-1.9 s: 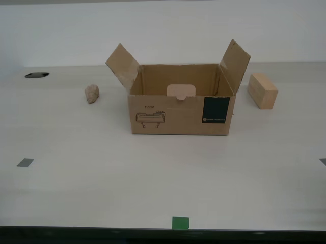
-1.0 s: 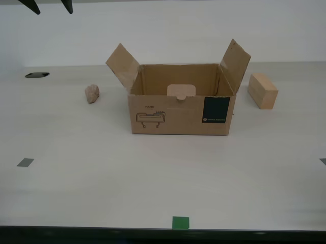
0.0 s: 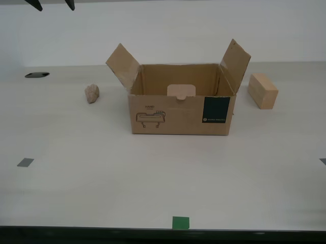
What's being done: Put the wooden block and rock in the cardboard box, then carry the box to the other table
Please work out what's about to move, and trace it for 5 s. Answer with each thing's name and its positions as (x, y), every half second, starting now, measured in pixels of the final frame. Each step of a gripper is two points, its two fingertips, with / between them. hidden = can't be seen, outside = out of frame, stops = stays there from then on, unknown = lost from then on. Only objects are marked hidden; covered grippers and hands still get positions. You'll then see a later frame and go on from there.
left gripper: (41, 11)/(73, 10) (41, 11)/(73, 10) (41, 11)/(73, 11) (41, 12)/(73, 11) (40, 12)/(73, 12) (48, 27)/(79, 26) (58, 45)/(86, 45) (67, 58)/(94, 58) (76, 75)/(101, 75) (80, 86)/(106, 85) (81, 89)/(106, 89)
right gripper: outside outside outside outside (251, 77)/(277, 76) (251, 80)/(276, 79) (250, 84)/(275, 83) (249, 84)/(274, 83) stops

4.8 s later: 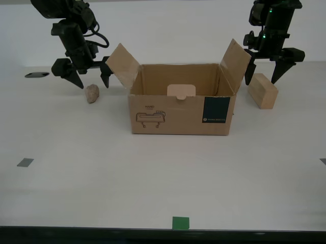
left gripper: (83, 88)/(107, 87) (78, 91)/(104, 92) (81, 94)/(106, 94) (81, 99)/(106, 99) stops
right gripper: (247, 85)/(272, 83) (246, 85)/(271, 83) (246, 85)/(270, 83) (245, 91)/(270, 89) (244, 91)/(270, 89) (243, 91)/(269, 89) (243, 91)/(269, 89) (246, 91)/(272, 89) (248, 91)/(274, 89) (248, 91)/(275, 89) (251, 91)/(272, 89)

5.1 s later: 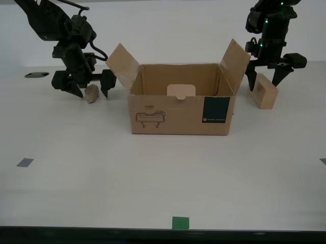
small brown rock: (92, 94) (92, 94) (92, 94) (92, 94) (92, 91) (89, 76) (85, 46) (88, 15) (117, 3) (138, 0) (148, 13)
wooden block: (263, 91) (262, 89) (262, 88) (261, 87) (262, 87) (264, 72) (271, 37) (276, 4) (260, 0) (230, 0) (215, 0)
left gripper: (82, 98)/(107, 97) (84, 97)/(104, 97) (86, 97)/(101, 97) (87, 96)/(99, 97) (87, 94)/(98, 95) (84, 79)/(96, 80) (80, 48)/(93, 49) (82, 18)/(97, 18) (110, 5)/(127, 6) (133, 1)/(149, 3) (143, 16)/(159, 17)
right gripper: (252, 91)/(271, 89) (253, 93)/(271, 90) (254, 95)/(271, 91) (255, 97)/(271, 91) (255, 97)/(272, 92) (257, 82)/(274, 77) (262, 48)/(281, 43) (267, 16)/(288, 11) outside outside (197, 3)/(210, 0)

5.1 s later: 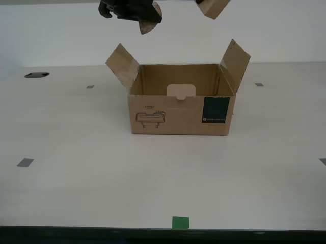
small brown rock: (150, 18) (164, 20) (163, 36) (164, 34) (165, 33) (165, 33) (165, 33) hidden hidden hidden hidden
wooden block: (212, 0) (211, 0) (208, 16) (205, 23) (205, 24) (205, 23) (205, 23) (197, 49) (188, 80) (183, 97) (183, 97)
open cardboard box: (181, 97) (181, 97) (181, 97) (181, 97) (181, 97) (181, 97) (181, 97) (183, 97) (186, 98) stops
left gripper: (145, 21)/(161, 22) (159, 23)/(175, 24) (159, 40)/(174, 41) (161, 37)/(175, 38) (161, 36)/(176, 36) (161, 36)/(176, 36) (161, 36)/(176, 36) (161, 35)/(178, 35) (162, 35)/(181, 34) (161, 32)/(182, 28) (159, 24)/(183, 17)
right gripper: (197, 3)/(210, 0) (196, 4)/(209, 2) (195, 27)/(208, 24) (193, 36)/(206, 33) (193, 37)/(206, 34) (193, 37)/(206, 34) (193, 37)/(206, 34) (191, 36)/(207, 35) (188, 35)/(209, 37) (192, 28)/(214, 31) (202, 13)/(223, 17)

